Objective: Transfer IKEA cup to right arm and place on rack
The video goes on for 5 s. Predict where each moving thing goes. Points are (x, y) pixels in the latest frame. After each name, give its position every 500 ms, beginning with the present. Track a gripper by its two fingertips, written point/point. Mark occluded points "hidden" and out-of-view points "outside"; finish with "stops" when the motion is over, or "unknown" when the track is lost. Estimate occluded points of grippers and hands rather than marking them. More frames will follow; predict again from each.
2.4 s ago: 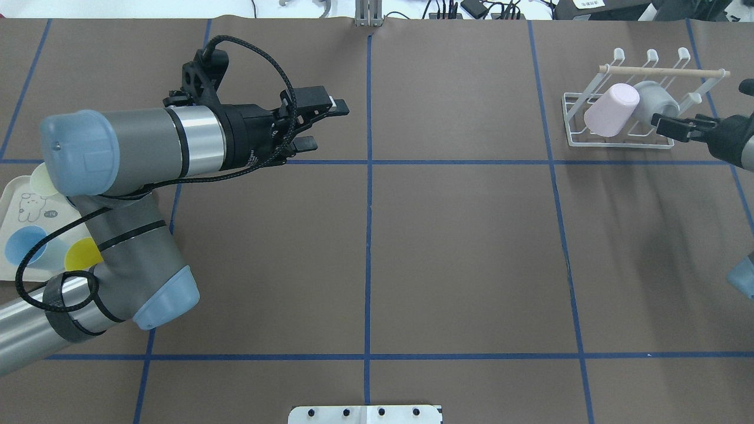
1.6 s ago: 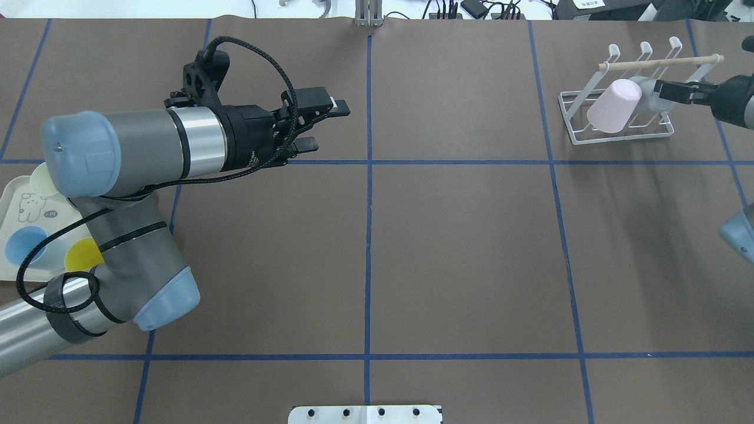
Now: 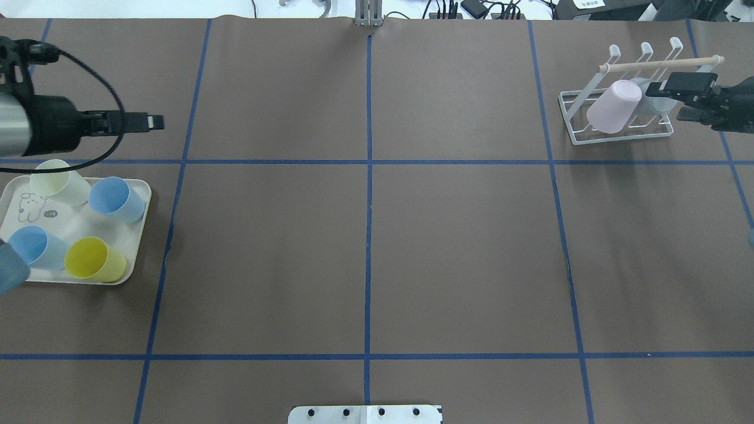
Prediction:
cream white cup: (60, 184) (60, 184) (60, 184) (60, 184) (59, 184) (49, 178) (48, 141) (71, 94) (177, 99) (282, 104) (387, 108)
robot's left gripper: (120, 123)/(158, 124) (27, 138)/(70, 155) (1, 163)/(39, 175) (14, 169)/(45, 176) (25, 175)/(47, 180) (40, 184)/(40, 184) (3, 142)/(3, 142) (43, 89)/(44, 89) (183, 93)/(184, 93) (315, 114)/(315, 113) (360, 130)/(360, 129)
robot's right gripper: (648, 91)/(677, 113) (640, 96)/(668, 119) (638, 99)/(666, 122) (637, 99)/(665, 122) (638, 98)/(665, 121) (637, 99)/(665, 122) (626, 94)/(651, 122) (590, 77)/(606, 120) (543, 77)/(553, 129) (467, 69)/(472, 130) (444, 72)/(440, 137)

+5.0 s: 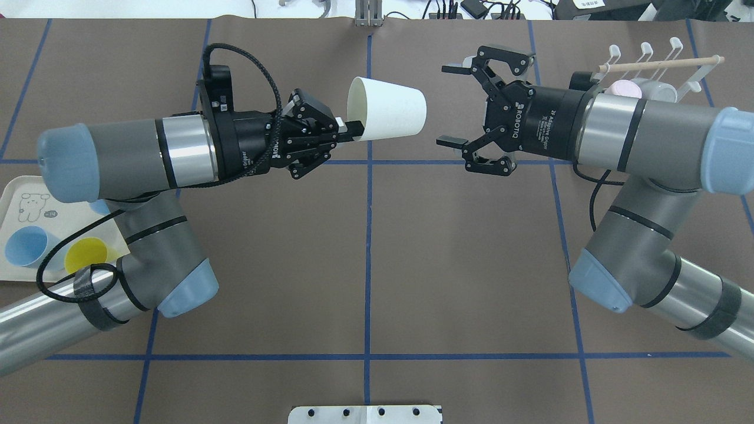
cream white cup: (386, 108) (406, 103) (414, 105) (419, 103) (419, 103) (424, 106) (458, 121) (563, 112) (654, 78) (716, 61) (718, 64)
robot's left gripper: (359, 130)/(359, 129) (382, 124)/(382, 123) (387, 126)/(387, 125) (392, 124)/(393, 123) (393, 124)/(393, 123) (391, 130)/(395, 117) (367, 131)/(378, 89) (352, 118)/(364, 77) stops
robot's right gripper: (445, 72)/(440, 137) (439, 77)/(432, 142) (442, 70)/(432, 136) (443, 69)/(430, 135) (442, 72)/(430, 136) (437, 80)/(428, 126) (470, 90)/(466, 131) (570, 87)/(577, 112) (659, 49)/(680, 64) (717, 40)/(749, 45) (725, 56)/outside

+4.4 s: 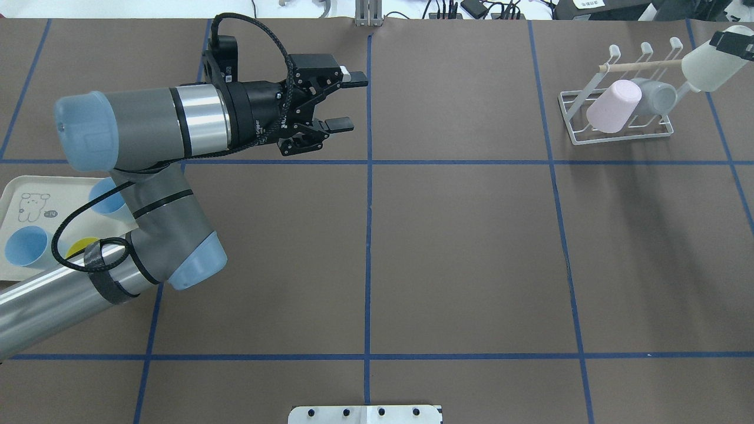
cream white cup: (716, 60) (718, 64) (719, 68) (720, 72) (715, 78) (704, 79) (683, 102) stops
robot's left gripper: (351, 121)/(363, 81) (350, 122)/(363, 83) (350, 122)/(363, 82) (350, 121)/(363, 81) (350, 121)/(363, 80) (350, 121)/(362, 80) (350, 120)/(362, 80) (317, 124)/(331, 89) (214, 126)/(238, 112) (98, 149)/(135, 158) (30, 187)/(65, 203)
robot's right gripper: (712, 39)/(743, 45) (725, 54)/outside (721, 55)/(753, 58) (715, 54)/(747, 57) (709, 60)/(740, 63) (698, 62)/(728, 65) (690, 58)/(733, 63) (688, 59)/(728, 66) (690, 84)/(724, 96) (665, 101)/(696, 116) (655, 112)/(684, 126)

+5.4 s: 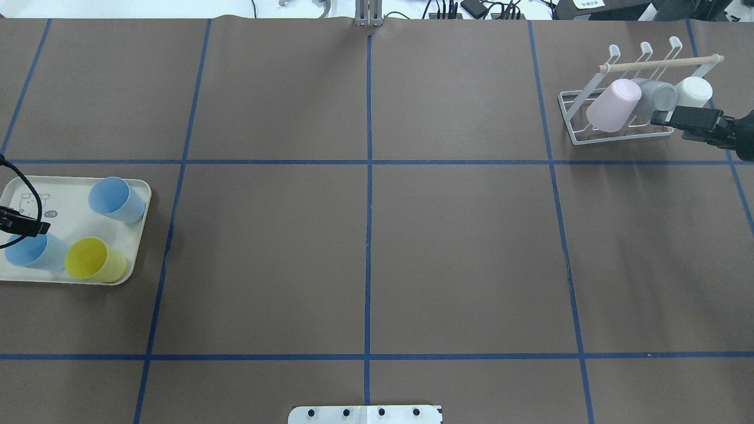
light blue cup: (36, 249) (36, 249) (37, 249) (34, 218) (28, 175) (23, 133) (152, 119) (286, 102) (353, 83) (381, 77) (396, 80)
robot's left gripper: (12, 213)/(46, 227) outside/(32, 247) outside/(23, 252) (13, 247)/(14, 247) outside outside (115, 118)/(116, 118) (268, 121)/(269, 120) (330, 104)/(330, 103) (355, 100)/(355, 99) (369, 105)/(369, 103)
robot's right gripper: (653, 118)/(682, 132) (652, 119)/(681, 133) (652, 119)/(681, 133) (652, 120)/(681, 133) (642, 118)/(670, 135) (612, 110)/(634, 135) (558, 100)/(573, 139) (510, 83)/(517, 137) (462, 63)/(459, 131) (452, 55)/(438, 125) (450, 57)/(435, 126)

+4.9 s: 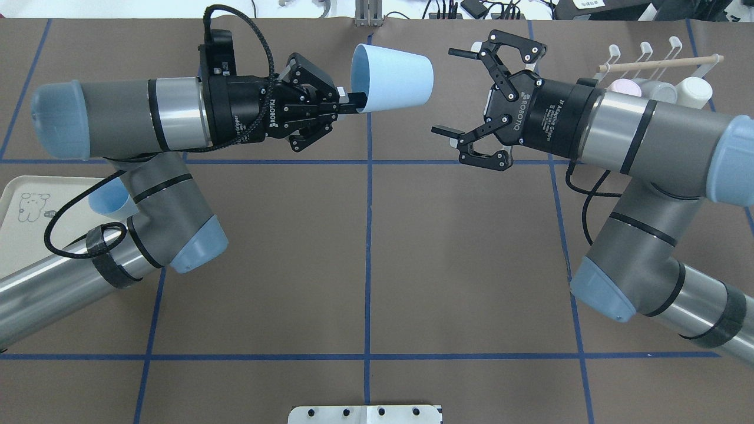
light blue cup: (392, 79) (406, 84) (418, 88) (419, 90) (451, 86) (489, 82) (543, 49) (587, 10) (609, 16) (626, 34) (629, 41)
robot's left gripper: (365, 103)/(365, 102) (377, 108)/(378, 107) (390, 113)/(390, 112) (392, 117)/(393, 110) (378, 128)/(388, 86) (363, 116)/(372, 73) (355, 119)/(364, 79) (350, 125)/(360, 87) stops
robot's right gripper: (451, 56)/(436, 125) (447, 59)/(432, 128) (443, 61)/(427, 130) (436, 68)/(424, 119) (438, 69)/(427, 118) (476, 69)/(482, 105) (548, 25)/(572, 44) outside outside/(636, 1) (620, 16)/(652, 22) (620, 20)/(652, 26)

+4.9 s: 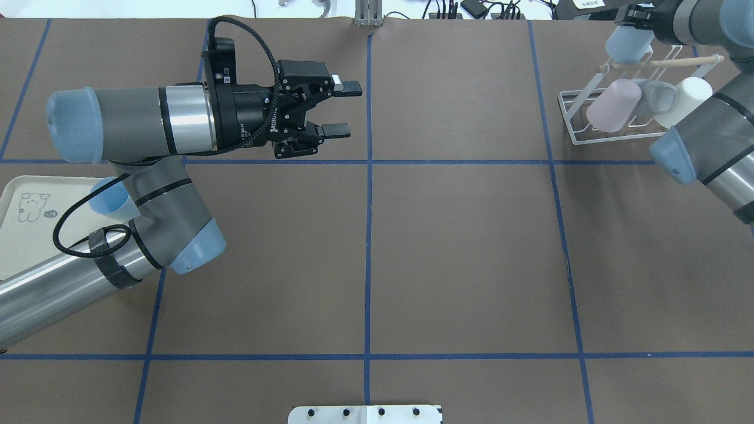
light blue cup: (630, 41) (626, 41) (611, 55) (604, 63) stops
robot's left gripper: (348, 128)/(359, 90) (348, 127)/(358, 89) (347, 125)/(357, 87) (305, 112)/(315, 80) (184, 113)/(196, 100) (95, 132)/(115, 133) (25, 165)/(55, 171) (45, 220)/(72, 224) (67, 249)/(92, 252) (69, 255)/(88, 256) (78, 256)/(79, 256)
robot's right gripper: (622, 21)/(654, 27) (617, 21)/(648, 27) (608, 28)/(653, 35) (601, 24)/(645, 32) (616, 41)/(661, 50) (627, 61)/(668, 78) (620, 69)/(658, 89) (613, 77)/(647, 100) (611, 79)/(645, 103) (611, 79)/(645, 103) (605, 84)/(639, 107)

